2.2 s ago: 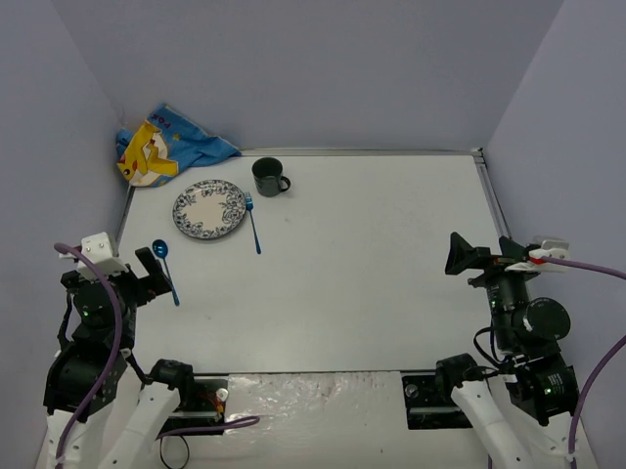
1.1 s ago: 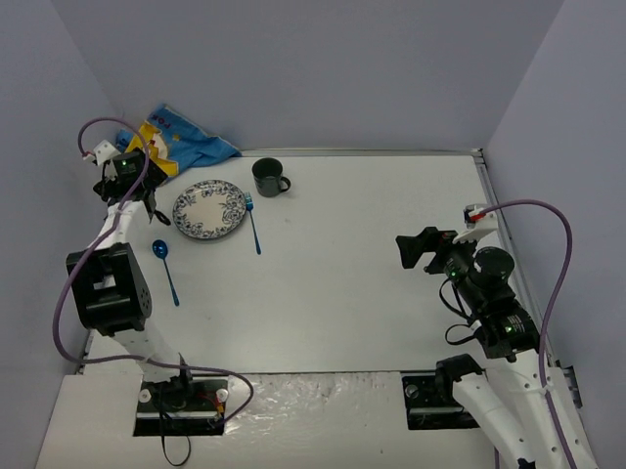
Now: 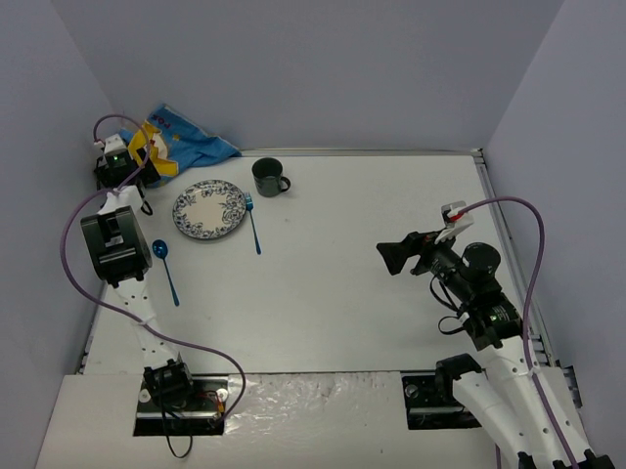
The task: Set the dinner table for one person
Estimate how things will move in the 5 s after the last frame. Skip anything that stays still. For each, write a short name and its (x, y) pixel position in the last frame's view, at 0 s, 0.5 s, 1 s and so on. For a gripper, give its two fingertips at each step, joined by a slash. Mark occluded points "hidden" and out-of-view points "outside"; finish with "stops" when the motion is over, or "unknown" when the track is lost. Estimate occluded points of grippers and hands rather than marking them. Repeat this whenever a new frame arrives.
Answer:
blue Pikachu placemat: (172, 147) (172, 147) (174, 146) (159, 142) (231, 144) (306, 211) (331, 290) (331, 290) (330, 290) (330, 290) (333, 284)
robot's left gripper: (124, 185)/(150, 172) (131, 184)/(152, 174) (144, 169)/(144, 169) (124, 120)/(124, 120) (206, 73)/(206, 73) (306, 200)/(306, 200) (270, 258)/(301, 259) (238, 251)/(270, 251) (220, 251)/(254, 252) stops
robot's right gripper: (379, 244)/(407, 236) (374, 246)/(401, 236) (371, 249)/(397, 239) (372, 249)/(398, 238) (376, 236)/(403, 227) (395, 227)/(427, 225) (379, 250)/(408, 252) (345, 248)/(367, 246) (329, 249)/(348, 241) (325, 255)/(338, 244) (332, 252)/(334, 251)

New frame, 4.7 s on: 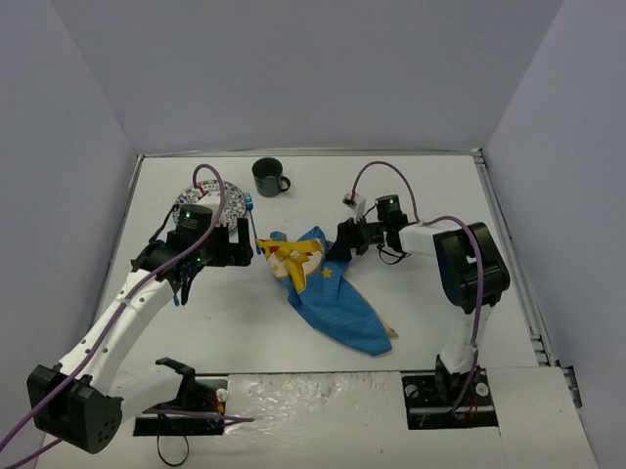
blue Pikachu placemat: (330, 290) (337, 278) (339, 273) (341, 277) (342, 280) (353, 279) (363, 273) (364, 275) (364, 276) (361, 266) (346, 233)
robot's left gripper: (218, 251)/(251, 252) (218, 251)/(251, 252) (225, 245)/(258, 240) (254, 224)/(284, 217) (280, 230)/(306, 228) (285, 243)/(285, 243) (239, 265)/(258, 260) (265, 260)/(290, 257) (286, 260)/(289, 260) (273, 238)/(273, 238) (243, 206)/(243, 206)
robot's right gripper: (326, 256)/(336, 247) (340, 241)/(340, 241) (382, 222)/(382, 222) (403, 255)/(403, 255) (405, 261)/(405, 261) (417, 236)/(417, 236) (421, 223)/(421, 223) (415, 233)/(415, 233) (415, 235)/(415, 235) (422, 221)/(422, 221) (446, 193)/(446, 193)

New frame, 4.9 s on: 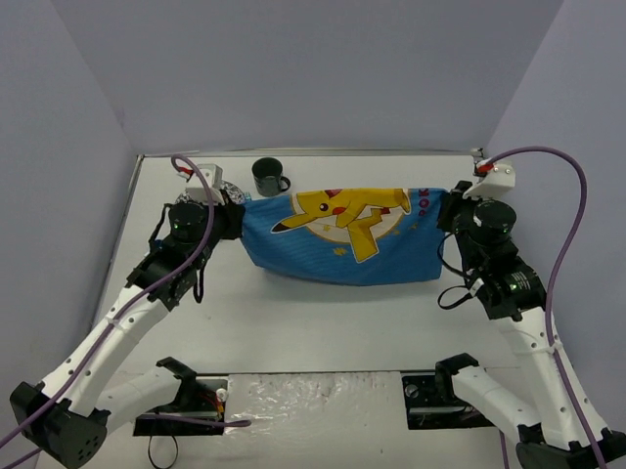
blue Pikachu placemat: (346, 234) (345, 225) (354, 265) (356, 286) (359, 282) stops
robot's left gripper: (243, 207)/(243, 207) (222, 191)/(222, 191) (231, 204)/(231, 204) (270, 230)/(270, 230) (264, 201)/(274, 200) (264, 212)/(296, 211) (275, 269)/(294, 268) (276, 268)/(299, 264) (285, 259)/(304, 257) (285, 258)/(302, 253) (271, 248)/(298, 245)
robot's right gripper: (444, 194)/(444, 194) (479, 189)/(479, 189) (493, 202)/(493, 202) (440, 223)/(440, 223) (432, 213)/(435, 213) (420, 204)/(447, 214) (409, 256)/(428, 267) (416, 242)/(433, 253) (399, 220)/(414, 228) (424, 216)/(442, 224) (364, 226)/(394, 229)

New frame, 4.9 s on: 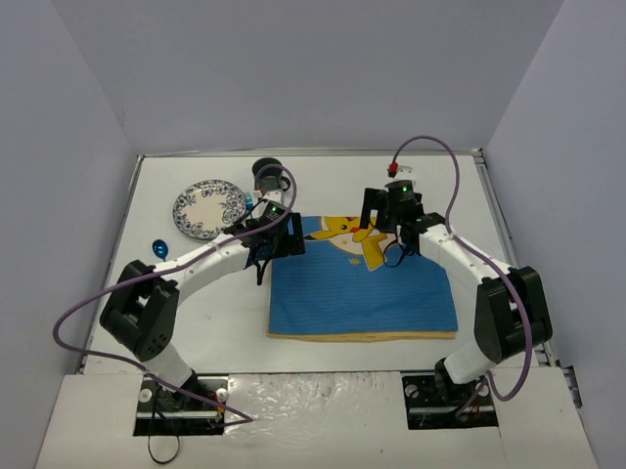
blue Pikachu placemat: (361, 278) (366, 277) (386, 276) (410, 276) stops
robot's left gripper: (273, 250)/(299, 247) (272, 265)/(291, 265) (299, 268)/(310, 268) (330, 273)/(341, 273) (336, 273)/(346, 273) (336, 272)/(345, 271) (314, 272)/(333, 271) (321, 265)/(332, 265) (333, 289)/(336, 289) (327, 297)/(330, 297) (313, 290)/(316, 290)
robot's right gripper: (365, 218)/(395, 221) (375, 259)/(403, 263) (401, 248)/(428, 258) (423, 248)/(449, 261) (429, 246)/(456, 259) (429, 245)/(456, 258) (430, 247)/(457, 261) (430, 228)/(457, 242) (394, 259)/(394, 259) (386, 272)/(386, 272) (385, 270)/(385, 270)

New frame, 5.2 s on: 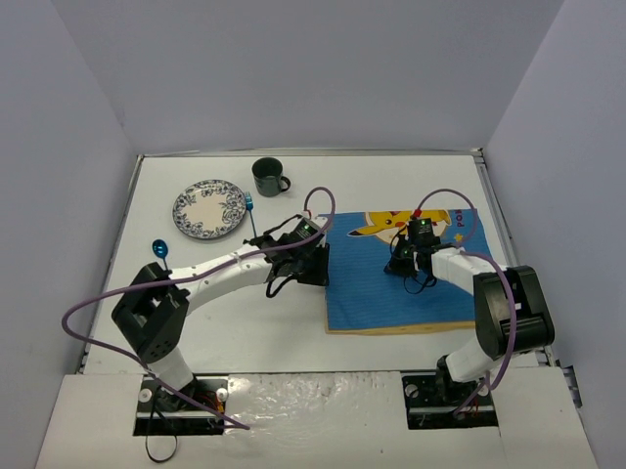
robot's left gripper: (325, 283)/(328, 284) (332, 299)/(335, 299) (326, 301)/(330, 301) (318, 287)/(334, 287) (224, 241)/(258, 233) (182, 262)/(217, 252) (180, 263)/(214, 252) (184, 265)/(216, 251) (185, 264)/(207, 240) (187, 256)/(201, 232) (195, 233)/(200, 221)
robot's right gripper: (385, 270)/(385, 270) (385, 270)/(385, 270) (388, 271)/(388, 271) (391, 263)/(394, 264) (356, 264)/(364, 264) (333, 277)/(341, 275) (331, 274)/(338, 273) (332, 250)/(344, 248) (369, 220)/(405, 222) (383, 233)/(418, 234) (374, 237)/(408, 234)

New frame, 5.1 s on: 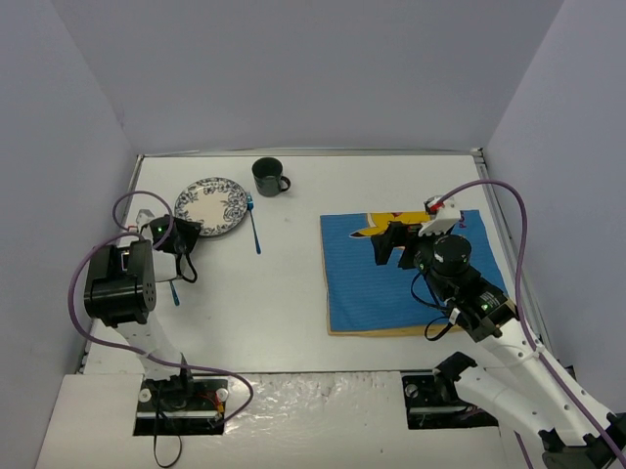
floral patterned plate: (211, 207) (212, 210) (217, 217) (255, 217) (337, 227) (388, 239) (413, 259) stops
robot's left gripper: (197, 231)/(199, 225) (196, 234)/(196, 233) (188, 231)/(188, 231) (228, 231)/(228, 231) (298, 229)/(299, 229) (360, 234)/(360, 234) (385, 254)/(386, 254) (389, 255)/(389, 255) (388, 258)/(389, 257) (372, 253)/(390, 245) (287, 208)/(318, 203)
robot's right gripper: (373, 237)/(407, 234) (369, 239)/(403, 234) (365, 238)/(398, 233) (362, 237)/(395, 231) (365, 234)/(398, 230) (371, 236)/(404, 234) (372, 238)/(405, 235) (373, 238)/(406, 235) (373, 240)/(406, 237) (376, 241)/(410, 239) (386, 237)/(422, 235)

